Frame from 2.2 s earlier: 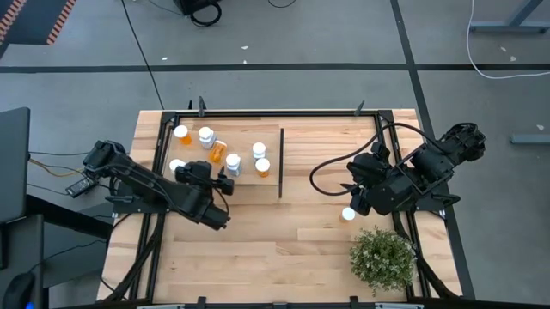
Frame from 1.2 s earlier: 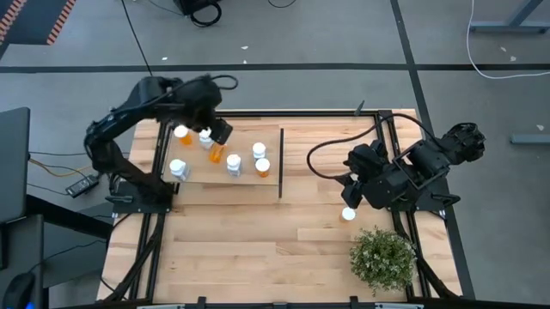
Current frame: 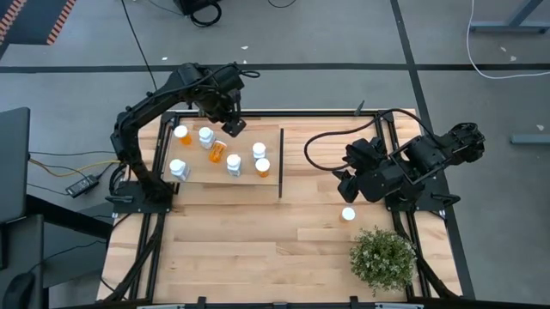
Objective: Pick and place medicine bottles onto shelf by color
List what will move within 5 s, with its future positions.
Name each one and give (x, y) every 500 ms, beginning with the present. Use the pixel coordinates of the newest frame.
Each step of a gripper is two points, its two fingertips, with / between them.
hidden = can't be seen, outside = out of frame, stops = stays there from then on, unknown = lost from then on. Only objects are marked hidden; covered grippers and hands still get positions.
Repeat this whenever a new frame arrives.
robot's left gripper: (226, 123)/(235, 130) (207, 130)/(216, 137) (211, 138)/(218, 144) (214, 136)/(221, 143) (212, 135)/(221, 142) (207, 129)/(217, 137) (215, 132)/(223, 139) (212, 141)/(222, 149) (216, 142)/(226, 149) stops

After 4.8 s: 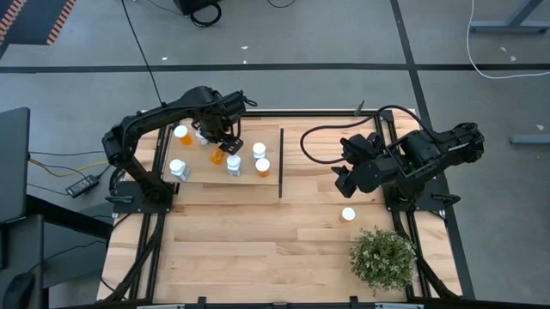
orange medicine bottle: (219, 154) (220, 152) (222, 143) (219, 131) (213, 125) (214, 147) (213, 158) (213, 161) (218, 149) stops
robot's left gripper: (218, 143)/(227, 150) (220, 143)/(229, 150) (222, 139)/(230, 145) (217, 115)/(227, 121) (203, 117)/(216, 121) (206, 143)/(218, 146) (206, 153)/(214, 156) (206, 161)/(213, 165) (206, 162)/(214, 166) (216, 159)/(223, 167) (212, 137)/(210, 149)
robot's right gripper: (332, 169)/(342, 156) (332, 169)/(342, 157) (332, 169)/(342, 157) (332, 169)/(342, 157) (333, 171)/(342, 159) (334, 178)/(343, 164) (340, 180)/(348, 167) (340, 180)/(348, 167) (340, 181)/(348, 167) (340, 181)/(348, 167) (334, 174)/(343, 162)

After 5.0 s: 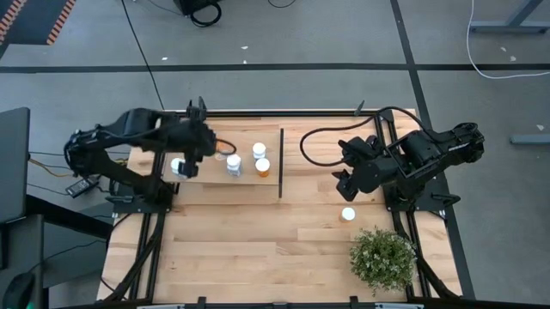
robot's left gripper: (212, 137)/(210, 149) (219, 132)/(215, 145) (221, 134)/(216, 145) (218, 129)/(212, 140) (218, 125)/(213, 136) (215, 128)/(209, 138) (220, 137)/(213, 146) (221, 142)/(213, 151) (223, 144)/(215, 151) stops

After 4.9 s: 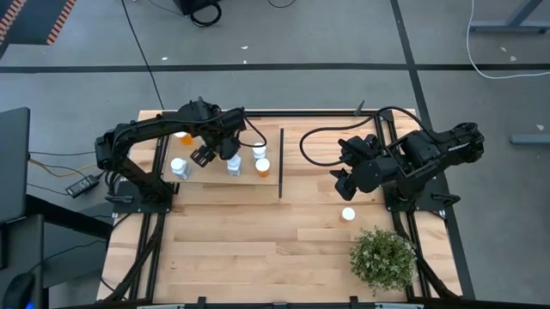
orange medicine bottle: hidden hidden hidden hidden hidden (216, 97) (210, 117) (209, 138) (210, 150) (211, 152) (214, 157)
robot's left gripper: (227, 143)/(216, 155) (227, 145)/(218, 156) (224, 146)/(219, 155) (230, 130)/(228, 142) (232, 112)/(238, 122) (214, 97)/(224, 105) (207, 112)/(219, 118) (205, 134)/(217, 139) (207, 148)/(219, 152) (209, 151)/(220, 154) (214, 153)/(224, 158)

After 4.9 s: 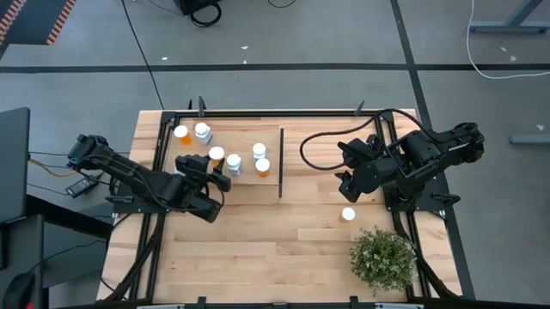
robot's left gripper: (213, 154)/(224, 159) (209, 150)/(220, 155) (216, 159)/(226, 163) (208, 159)/(219, 164) (209, 158)/(220, 161) (210, 163)/(221, 165) (208, 168)/(223, 172) (212, 167)/(229, 174) (205, 154)/(220, 165) (210, 145)/(220, 162) (222, 149)/(223, 167)
robot's right gripper: (336, 175)/(345, 162) (336, 173)/(345, 159) (336, 173)/(345, 159) (336, 173)/(345, 160) (336, 173)/(345, 160) (336, 174)/(345, 161) (336, 175)/(346, 162) (339, 193)/(348, 180) (336, 201)/(347, 187) (335, 199)/(348, 186) (332, 195)/(345, 182)

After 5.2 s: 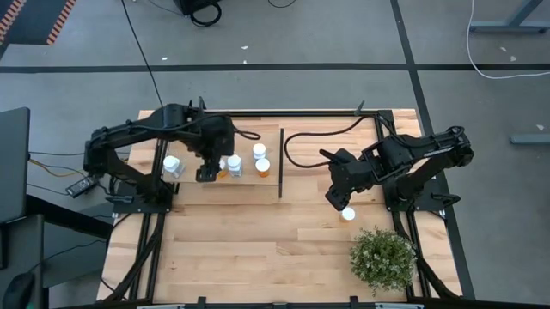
robot's left gripper: (223, 151)/(222, 169) (222, 155)/(219, 172) (222, 155)/(219, 172) (222, 157)/(219, 173) (223, 154)/(221, 171) (222, 155)/(222, 172) (221, 156)/(222, 173) (221, 159)/(221, 174) (216, 160)/(216, 174) (211, 157)/(212, 171) (205, 164)/(205, 177)

